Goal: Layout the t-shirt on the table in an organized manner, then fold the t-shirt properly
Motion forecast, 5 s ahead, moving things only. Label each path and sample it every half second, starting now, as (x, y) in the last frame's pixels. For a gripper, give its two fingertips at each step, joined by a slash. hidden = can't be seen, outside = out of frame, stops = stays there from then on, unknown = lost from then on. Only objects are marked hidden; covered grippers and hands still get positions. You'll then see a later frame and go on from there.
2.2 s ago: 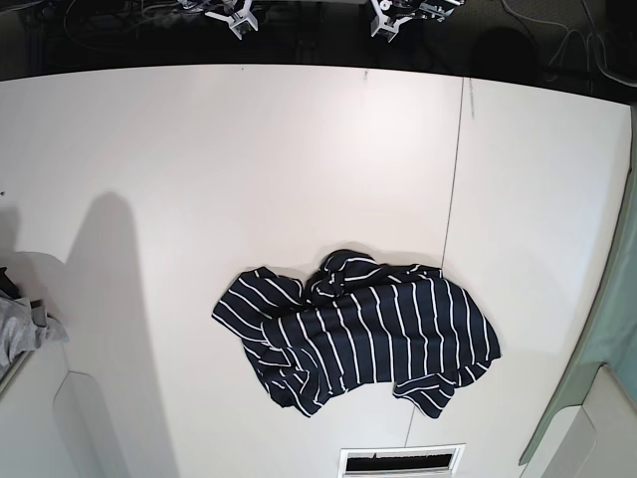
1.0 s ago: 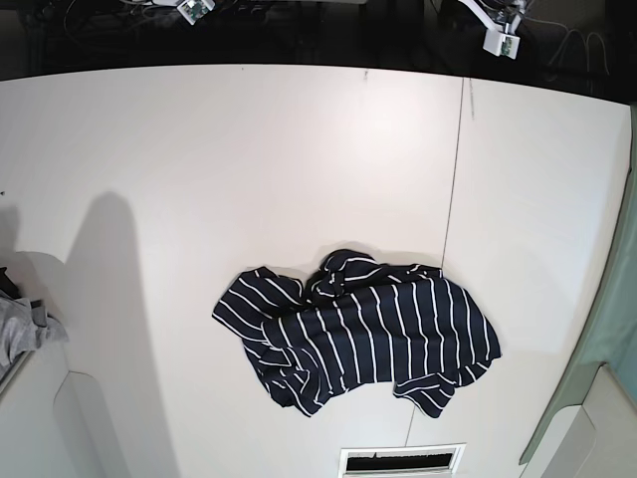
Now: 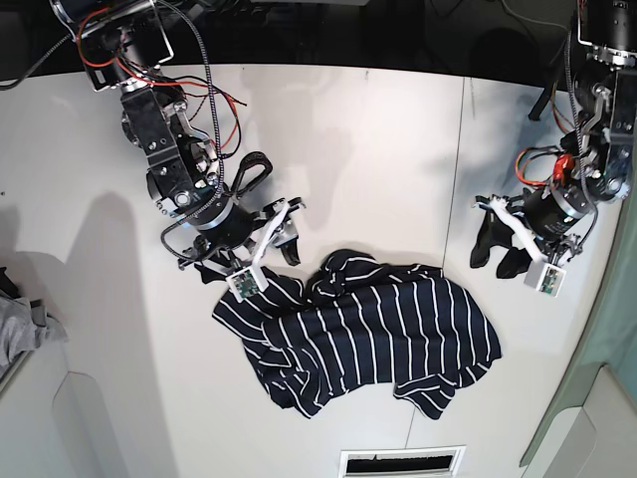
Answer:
navy striped t-shirt: (358, 332) (360, 332) (358, 336) (340, 313) (311, 282) (296, 270) (292, 268) (294, 272) (342, 305) (353, 294) (326, 253)
robot's left gripper: (492, 272)/(464, 260) (419, 303)/(393, 296) (407, 302)/(406, 302) (449, 336)/(448, 335) (484, 384)/(482, 384) (462, 307)/(441, 301) (480, 241)/(452, 236) (439, 229)/(436, 229) (522, 310)/(518, 308) (496, 271)/(493, 270) (481, 249)/(463, 239)
robot's right gripper: (290, 269)/(252, 286) (286, 295)/(249, 306) (271, 306)/(270, 307) (193, 324)/(191, 325) (58, 329)/(56, 329) (92, 260)/(54, 251) (116, 221)/(82, 210) (151, 249)/(133, 243) (96, 342)/(94, 342) (124, 346)/(92, 340) (141, 244)/(110, 237)

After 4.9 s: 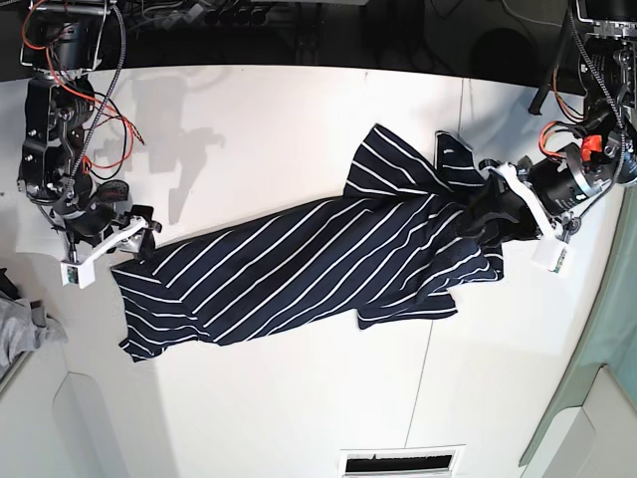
navy striped t-shirt: (326, 253) (329, 253) (344, 252) (308, 253) (312, 248) (310, 246) (313, 245) (313, 245) (313, 247) (309, 248) (293, 245)
robot's left gripper: (468, 245)/(450, 234) (484, 234)/(466, 225) (495, 264)/(493, 263) (481, 254)/(479, 253) (473, 244)/(464, 239) (477, 246)/(467, 242) (528, 250)/(510, 244) (526, 218)/(509, 213) (485, 177)/(464, 171) (447, 177)/(428, 169) (557, 260)/(556, 260)
robot's right gripper: (143, 263)/(112, 256) (180, 263)/(151, 252) (142, 333)/(140, 333) (158, 368)/(118, 360) (186, 258)/(148, 253) (209, 243)/(175, 237) (245, 228)/(209, 225) (246, 235)/(211, 231) (237, 270)/(234, 270) (218, 274)/(215, 274) (91, 298)/(88, 298)

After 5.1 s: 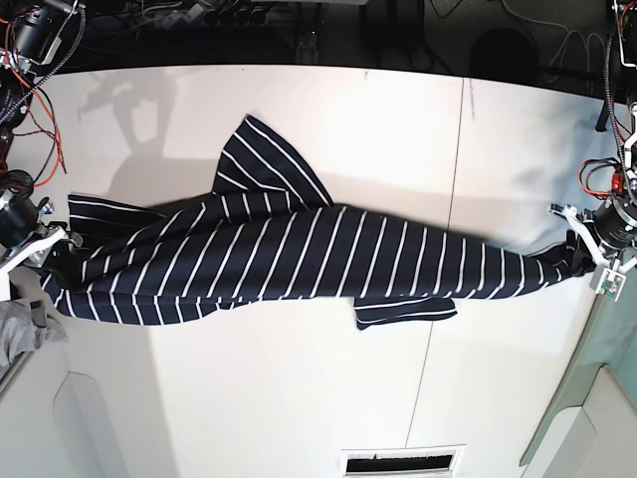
navy striped t-shirt: (289, 244) (269, 247) (269, 247) (265, 246) (264, 235) (264, 220) (265, 212) (266, 212) stops
robot's left gripper: (564, 280)/(563, 280) (527, 270)/(526, 269) (508, 236)/(486, 225) (527, 241)/(504, 230) (529, 250)/(505, 239) (529, 245)/(505, 234) (486, 239)/(463, 230) (446, 238)/(417, 232) (364, 218)/(334, 214) (379, 212)/(377, 211) (420, 192)/(418, 191)
robot's right gripper: (73, 293)/(70, 293) (139, 205)/(111, 199) (260, 179)/(230, 179) (257, 217)/(256, 217) (232, 210)/(230, 211) (196, 202)/(161, 218) (123, 250)/(97, 243) (125, 259)/(103, 248) (124, 260)/(124, 260) (33, 308)/(33, 308) (47, 277)/(22, 266)

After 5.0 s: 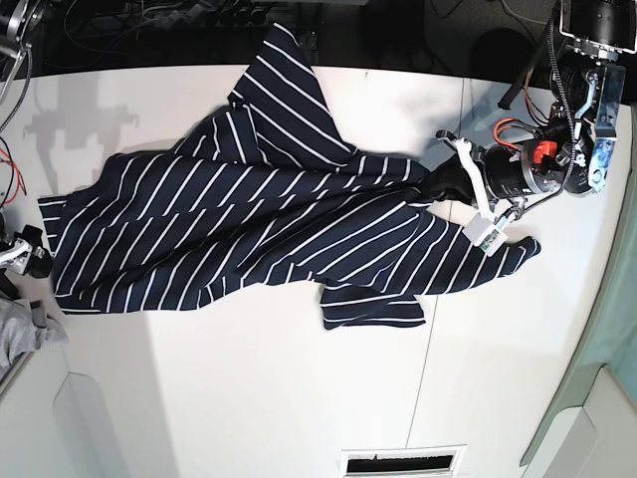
navy striped t-shirt: (271, 210) (293, 202) (293, 202) (293, 202) (292, 254) (292, 307) (301, 351) (292, 296) (268, 244) (265, 231) (268, 221)
robot's left gripper: (420, 192)/(418, 191) (444, 190)/(431, 177) (407, 184)/(384, 157) (249, 134)/(226, 97) (232, 116)/(229, 109) (270, 175)/(269, 173) (472, 391)/(470, 390) (339, 184)/(337, 182) (255, 77)/(252, 70) (296, 140)/(284, 118) (338, 174)/(314, 147)
robot's right gripper: (47, 277)/(22, 266) (113, 222)/(89, 212) (123, 230)/(98, 219) (117, 243)/(91, 232) (111, 237)/(93, 228) (105, 296)/(103, 295) outside (62, 366)/(61, 366) (78, 254)/(66, 249) (55, 324)/(40, 318) (137, 327)/(122, 325)

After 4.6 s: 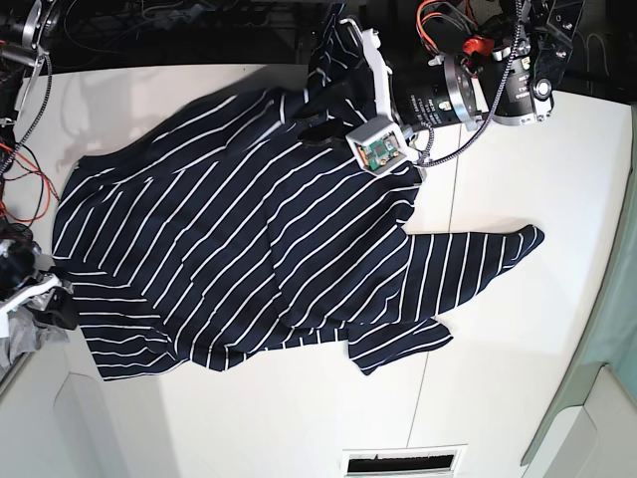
navy striped t-shirt: (266, 229) (269, 218) (287, 227) (306, 222) (312, 212) (312, 210) (311, 203) (328, 181) (353, 180) (358, 181) (362, 181)
robot's left gripper: (294, 133)/(283, 112) (347, 181)/(326, 159) (362, 206)/(361, 206) (440, 269)/(439, 268) (383, 272)/(381, 271) (398, 238)/(397, 237) (399, 192)/(398, 191) (449, 237)/(447, 236) (436, 299)/(435, 298) (425, 305)/(409, 296) (450, 290)/(428, 279)
robot's right gripper: (70, 332)/(54, 327) (140, 308)/(139, 308) (139, 261)/(139, 261) (192, 184)/(192, 184) (194, 241)/(194, 241) (201, 324)/(200, 324) (207, 287)/(207, 287) (211, 214)/(211, 214) (244, 237)/(244, 237) (260, 328)/(260, 328) (305, 299)/(305, 299)

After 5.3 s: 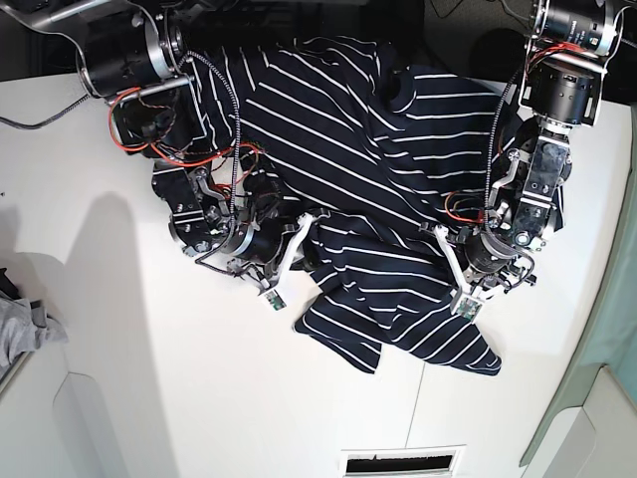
navy striped t-shirt: (364, 181) (362, 197) (360, 202) (360, 204) (366, 205) (372, 208) (371, 214) stops
robot's left gripper: (442, 285)/(440, 284) (491, 311)/(489, 310) (506, 304)/(488, 295) (493, 312)/(471, 301) (486, 184)/(472, 176) (525, 228)/(516, 222) (475, 288)/(467, 282) (496, 315)/(487, 310) (496, 269)/(479, 258) (499, 232)/(481, 221) (461, 190)/(460, 189)
robot's right gripper: (318, 260)/(318, 260) (244, 254)/(244, 254) (199, 232)/(199, 232) (228, 287)/(228, 287) (229, 274)/(229, 274) (192, 253)/(192, 253) (212, 198)/(212, 198) (169, 316)/(157, 316) (242, 313)/(209, 311) (258, 291)/(253, 292) (197, 354)/(196, 354)

